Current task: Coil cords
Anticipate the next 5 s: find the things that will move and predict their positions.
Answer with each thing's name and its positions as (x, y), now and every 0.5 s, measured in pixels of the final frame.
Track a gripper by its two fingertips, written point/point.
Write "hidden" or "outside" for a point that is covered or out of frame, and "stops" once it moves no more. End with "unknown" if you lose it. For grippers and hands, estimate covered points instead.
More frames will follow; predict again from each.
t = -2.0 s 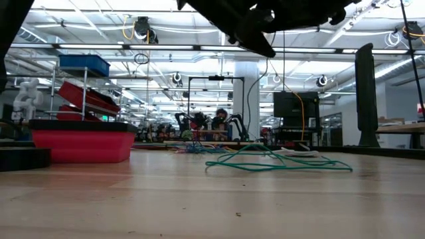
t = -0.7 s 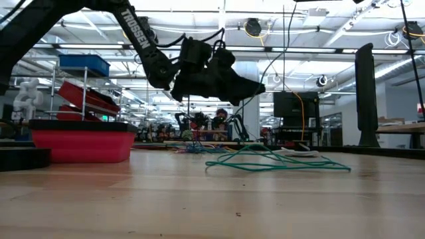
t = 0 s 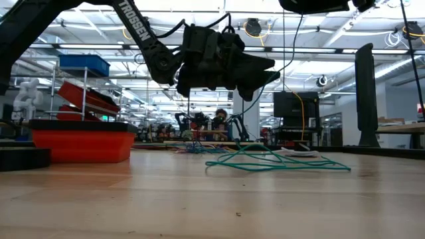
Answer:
black spool: (301, 0) (300, 0) (300, 0) (299, 0) (300, 2) (309, 20) (318, 52) (317, 65) (316, 66) (316, 68) (313, 68)
robot's left gripper: (280, 74)/(273, 64) (292, 69)/(285, 55) (291, 81)/(287, 69) (287, 85)/(286, 81) (280, 93)/(280, 93) (266, 98)/(265, 98) (268, 85)/(268, 85) (279, 72)/(279, 72) (267, 81)/(267, 80) (268, 73)/(268, 73) (281, 45)/(280, 45)
robot's right gripper: (300, 11)/(300, 11) (300, 12)/(300, 12) (300, 12)/(300, 12) (300, 12)/(300, 12) (295, 10)/(295, 10) (312, 42)/(312, 42) (323, 71)/(323, 71) (320, 76)/(320, 76) (321, 73)/(321, 73) (324, 77)/(324, 77) (316, 79)/(316, 79)

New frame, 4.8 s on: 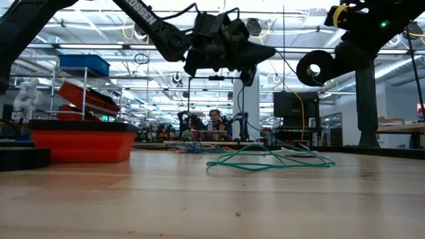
green cord: (270, 145) (269, 145) (269, 144) (269, 144) (272, 143) (276, 142) (280, 141) (282, 141) (285, 140) stops
black spool: (316, 68) (307, 66) (299, 65) (291, 60) (291, 44) (290, 31) (291, 21) (299, 14) (314, 3) (324, 1) (329, 0)
robot's left gripper: (274, 52)/(274, 52) (285, 38)/(285, 38) (286, 41)/(286, 41) (297, 41)/(297, 41) (304, 47)/(304, 44) (313, 27)/(315, 22) (318, 21)/(321, 15) (325, 24)/(328, 18) (326, 30)/(330, 24) (324, 26)/(325, 22) (319, 17)/(317, 13)
robot's right gripper: (323, 79)/(323, 79) (308, 82)/(308, 82) (300, 85)/(300, 85) (294, 72)/(294, 72) (293, 60)/(293, 60) (299, 46)/(299, 46) (305, 36)/(305, 36) (307, 31)/(307, 31) (311, 20)/(311, 20) (313, 13)/(313, 13) (319, 5)/(319, 5)

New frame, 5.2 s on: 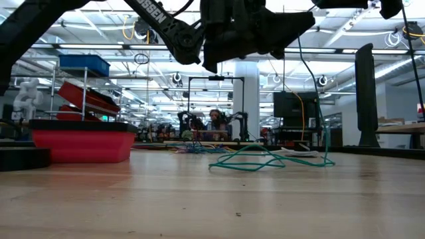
green cord: (287, 138) (290, 138) (284, 139) (278, 139) (278, 141) (277, 143) (279, 143) (280, 144) (279, 143) (280, 141) (282, 138)
black spool: (329, 0) (329, 0) (326, 0) (323, 0) (312, 11) (317, 44) (312, 53) (306, 62) (305, 60) (307, 50) (310, 34)
robot's left gripper: (315, 19)/(312, 15) (313, 34)/(313, 33) (305, 39)/(305, 39) (293, 57)/(293, 57) (291, 57)/(291, 57) (287, 58)/(287, 58) (293, 54)/(293, 54) (298, 55)/(298, 55) (307, 44)/(307, 42) (312, 31)/(312, 28) (318, 13)/(317, 6)
robot's right gripper: (320, 5)/(320, 5) (320, 3)/(320, 3) (317, 4)/(317, 4) (315, 4)/(315, 4) (312, 28)/(312, 28) (321, 58)/(321, 58) (317, 74)/(317, 74) (308, 75)/(308, 75) (308, 70)/(308, 70) (306, 63)/(306, 63) (308, 54)/(308, 54)

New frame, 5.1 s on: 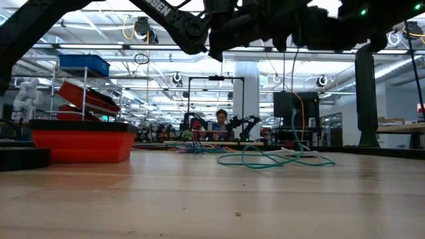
green cord: (282, 137) (280, 132) (293, 136) (298, 138) (299, 138) (298, 138) (298, 138) (299, 137) (303, 139) (307, 137) (308, 136)
black spool: (311, 30) (319, 21) (324, 17) (326, 14) (325, 14) (325, 14) (325, 13) (323, 11) (322, 10) (321, 11) (320, 15)
robot's left gripper: (318, 6)/outside outside (315, 5)/outside (316, 17)/(313, 7) (325, 30)/(326, 20) (325, 28)/(326, 24) (326, 30)/(326, 30) (327, 28)/(327, 28) (338, 41)/(339, 41) (347, 20)/(347, 20) (351, 19)/(351, 19)
robot's right gripper: (309, 48)/(309, 48) (315, 38)/(315, 38) (319, 33)/(319, 33) (322, 31)/(322, 31) (322, 31)/(322, 31) (322, 31)/(322, 31) (322, 31)/(322, 31) (319, 27)/(319, 27) (318, 27)/(318, 27) (316, 28)/(316, 28) (312, 33)/(312, 33)

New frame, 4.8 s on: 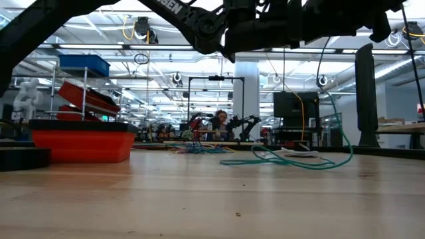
green cord: (308, 136) (308, 137) (308, 137) (312, 136) (313, 137) (312, 137) (306, 139) (302, 141) (300, 143) (298, 146) (296, 148)
black spool: (320, 14) (319, 16) (319, 17) (318, 17) (316, 17) (314, 18) (313, 13) (312, 5) (315, 8) (329, 26) (344, 48)
robot's left gripper: (351, 17)/(351, 17) (348, 36)/(348, 36) (350, 26)/(350, 26) (356, 20)/(356, 20) (358, 17)/(358, 17) (357, 24)/(357, 24) (340, 53)/(340, 53) (340, 60)/(340, 60) (332, 69)/(332, 69) (323, 82)/(323, 82) (312, 93)/(312, 93)
robot's right gripper: (313, 33)/(313, 33) (313, 29)/(313, 29) (313, 26)/(313, 26) (314, 25)/(314, 25) (314, 28)/(314, 28) (310, 33)/(310, 33) (306, 33)/(306, 33) (307, 21)/(307, 21) (305, 19)/(305, 19) (330, 50)/(330, 50) (347, 65)/(347, 65)

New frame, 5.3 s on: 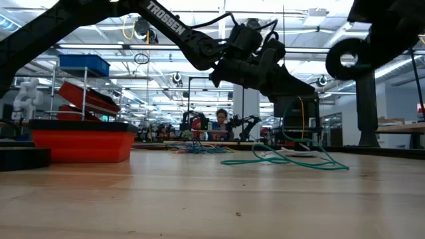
green cord: (297, 149) (298, 148) (294, 146) (295, 141) (291, 138) (290, 135) (293, 136) (298, 138) (302, 140) (311, 137) (311, 137)
black spool: (349, 60) (339, 88) (328, 82) (323, 62) (325, 46) (329, 35) (333, 27) (339, 21) (345, 14) (347, 13) (345, 7)
robot's left gripper: (312, 92)/(312, 92) (320, 79)/(320, 79) (321, 70)/(322, 69) (324, 51)/(324, 47) (327, 47)/(327, 41) (329, 37)/(328, 31) (317, 33)/(316, 29) (320, 25)/(320, 20) (328, 34)/(327, 30) (303, 24)/(304, 23) outside
robot's right gripper: (354, 78)/(354, 78) (349, 100)/(349, 100) (336, 92)/(336, 92) (327, 74)/(327, 74) (325, 62)/(325, 62) (327, 46)/(327, 46) (336, 36)/(336, 36) (341, 29)/(341, 29) (342, 28)/(342, 28) (342, 28)/(342, 28) (340, 25)/(340, 25)

